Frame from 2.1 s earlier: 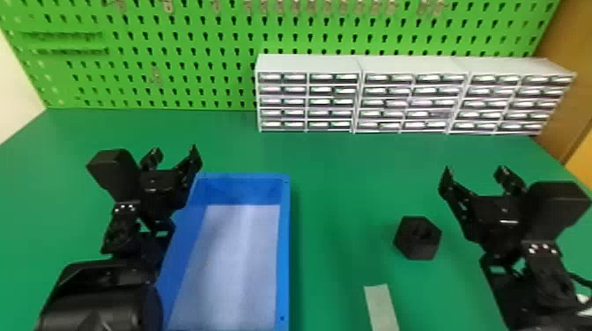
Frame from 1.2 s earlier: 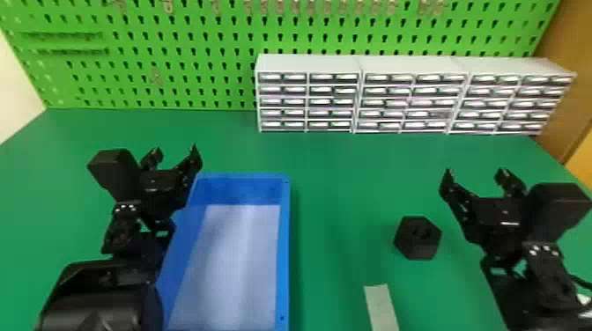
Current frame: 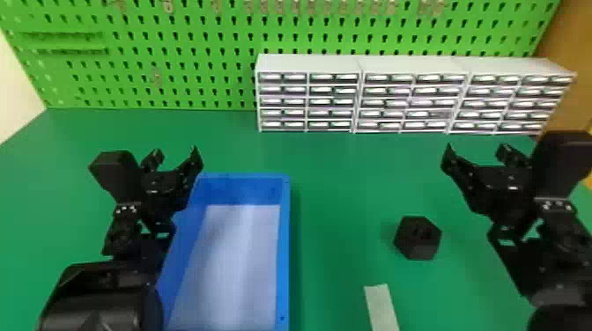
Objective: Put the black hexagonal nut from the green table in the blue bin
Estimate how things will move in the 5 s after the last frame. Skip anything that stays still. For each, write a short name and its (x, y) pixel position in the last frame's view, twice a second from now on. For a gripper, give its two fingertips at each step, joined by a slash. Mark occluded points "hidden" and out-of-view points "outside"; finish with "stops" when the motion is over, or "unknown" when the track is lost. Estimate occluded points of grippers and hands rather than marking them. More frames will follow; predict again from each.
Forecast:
robot's right gripper: (450, 145)/(497, 146) (446, 147)/(490, 149) (446, 158)/(489, 160) (438, 168)/(479, 170) (430, 182)/(468, 183) (420, 196)/(455, 197) (402, 203)/(435, 204) (392, 209)/(424, 210) (385, 218)/(416, 218) (385, 227)/(416, 228) (387, 232)/(418, 234)

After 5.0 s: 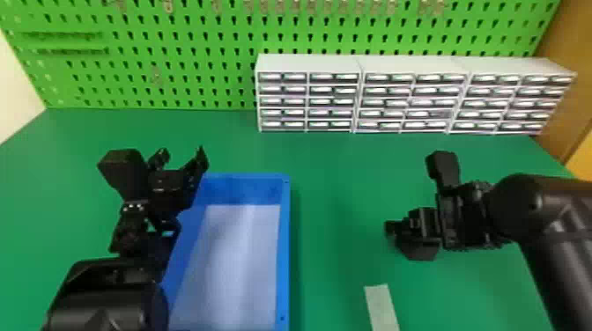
black hexagonal nut: (418, 239) (420, 242) (417, 240) (418, 234) (419, 207) (417, 172) (414, 136) (393, 117) (357, 116) (324, 127) (297, 149)
robot's right gripper: (387, 232)/(418, 234) (391, 238)/(410, 239) (396, 240)/(406, 241) (397, 231)/(407, 232) (399, 206)/(409, 207) (394, 164)/(404, 164) (391, 130)/(402, 129) (373, 115)/(384, 113) (335, 120)/(345, 116) (302, 133)/(311, 129) (277, 156)/(285, 151)

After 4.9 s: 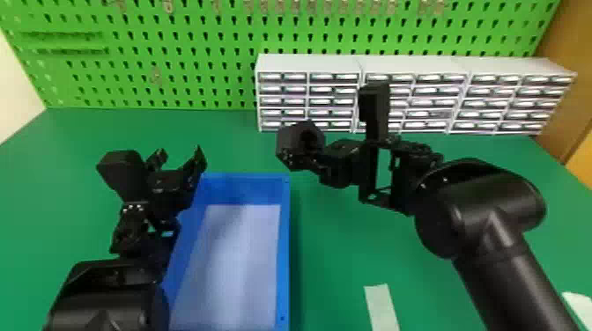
black hexagonal nut: (301, 145) (281, 162) (264, 178) (253, 187) (225, 222) (211, 244) (215, 244) stops
robot's right gripper: (281, 151)/(290, 147) (265, 168)/(273, 164) (245, 188)/(252, 183) (233, 198)/(241, 193) (229, 202)/(245, 191) (236, 203)/(261, 185) (262, 182)/(287, 168) (306, 156)/(332, 145) (347, 142)/(377, 134) (401, 122)/(439, 117) (454, 104)/(501, 105)

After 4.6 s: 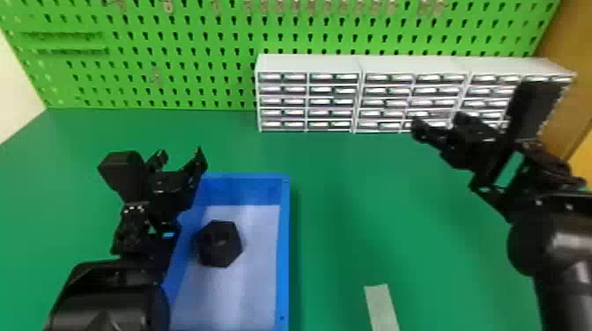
robot's right gripper: (414, 118)/(453, 115) (461, 105)/(509, 106) (474, 134)/(526, 136) (460, 166)/(512, 166) (452, 174)/(504, 173) (448, 173)/(499, 170) (448, 172)/(499, 170) (454, 171)/(506, 169) (459, 176)/(508, 176) stops

